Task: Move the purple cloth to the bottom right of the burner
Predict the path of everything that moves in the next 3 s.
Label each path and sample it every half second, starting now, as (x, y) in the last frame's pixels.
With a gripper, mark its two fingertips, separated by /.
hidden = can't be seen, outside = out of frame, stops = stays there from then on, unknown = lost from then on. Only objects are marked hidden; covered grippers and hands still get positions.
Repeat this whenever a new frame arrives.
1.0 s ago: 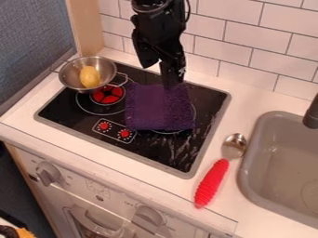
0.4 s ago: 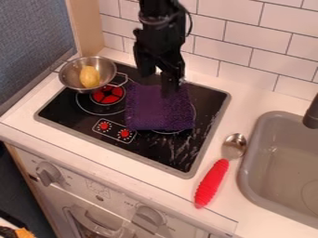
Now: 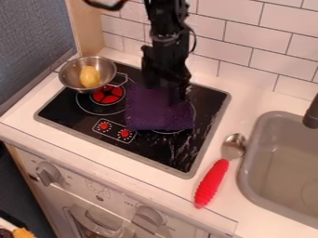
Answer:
purple cloth: (159, 107) (159, 108) (157, 114) (156, 131) (156, 144) (156, 147) (157, 148)
black robot gripper: (150, 87)/(173, 105) (149, 93)/(171, 110) (146, 104)/(168, 121) (145, 122)/(168, 141) (146, 131)/(169, 154) (148, 125)/(174, 147) (161, 97)/(189, 120)

